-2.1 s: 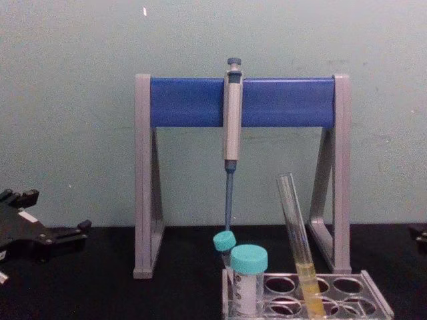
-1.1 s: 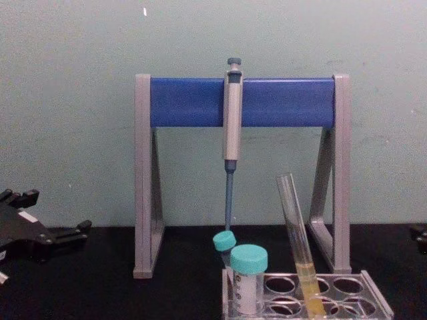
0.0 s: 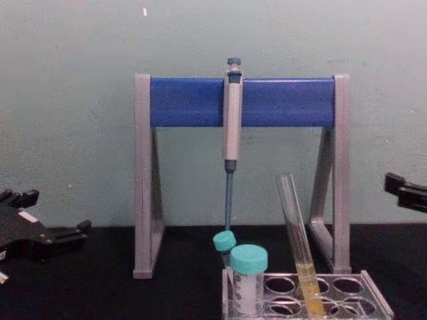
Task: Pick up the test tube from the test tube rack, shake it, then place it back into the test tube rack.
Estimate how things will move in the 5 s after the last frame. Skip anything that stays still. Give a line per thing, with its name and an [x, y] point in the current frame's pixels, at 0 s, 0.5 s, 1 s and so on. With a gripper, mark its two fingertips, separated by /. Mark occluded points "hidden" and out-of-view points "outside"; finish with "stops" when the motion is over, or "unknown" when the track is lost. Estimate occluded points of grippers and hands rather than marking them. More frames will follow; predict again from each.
glass test tube with yellow liquid: [301, 247] [301, 247] [301, 247] [301, 247] [301, 247] [301, 247] [302, 246] [307, 227] [320, 183] [348, 111] [350, 110]
robot's right gripper: [391, 181]/outside [320, 201]/[360, 168] [281, 221]/[320, 190] [275, 231]/[313, 202] [275, 231]/[313, 202] [281, 226]/[305, 207] [291, 219]/[300, 212] [292, 219]/[300, 212] [315, 144]/[324, 140] [350, 74]/[360, 70] [353, 74]/[363, 71]

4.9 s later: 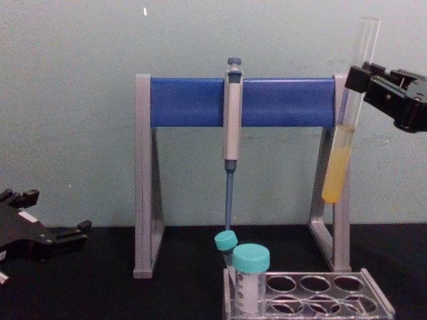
glass test tube with yellow liquid: [350, 110] [346, 114] [348, 139] [395, 157] [370, 133] [369, 143] [374, 161] [367, 149] [362, 143] [363, 160] [377, 169]
robot's right gripper: [352, 75]/[362, 71] [348, 73]/[358, 69] [344, 97]/[348, 93] [400, 124]/[404, 115] [370, 104]/[379, 95] [337, 82]/[345, 77] [371, 113]/[374, 109] [388, 127]/[394, 119] [352, 103]/[361, 97] [346, 111]/[351, 108] [376, 136]/[381, 129]

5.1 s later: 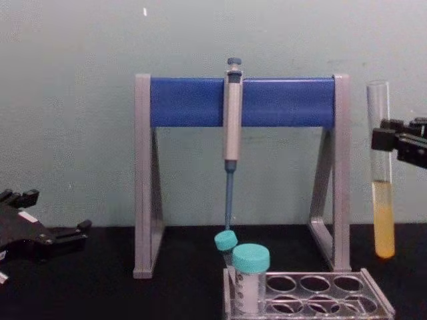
glass test tube with yellow liquid: [382, 169] [359, 137] [324, 131] [343, 143] [354, 150] [353, 148] [344, 156] [325, 182] [315, 211] [312, 229] [310, 240]
robot's right gripper: [376, 135]/[382, 128] [355, 106]/[364, 100] [324, 91]/[332, 88] [353, 106]/[358, 102] [355, 110]/[360, 105] [354, 108]/[359, 103] [350, 114]/[356, 109] [322, 147]/[328, 141] [311, 176]/[317, 170] [307, 195]/[313, 188] [304, 209]/[310, 202]

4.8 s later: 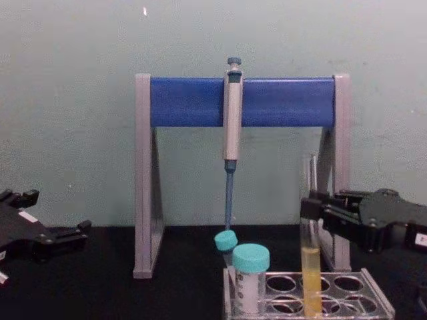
glass test tube with yellow liquid: [311, 237] [310, 245] [309, 246] [309, 247] [306, 247] stops
robot's right gripper: [305, 203]/[311, 197] [303, 216]/[309, 209] [303, 221]/[309, 214] [303, 221]/[309, 214] [303, 221]/[309, 214] [295, 227]/[312, 207] [292, 234]/[317, 203] [292, 232]/[318, 202] [347, 138]/[391, 122] [386, 211]/outside [390, 242]/outside

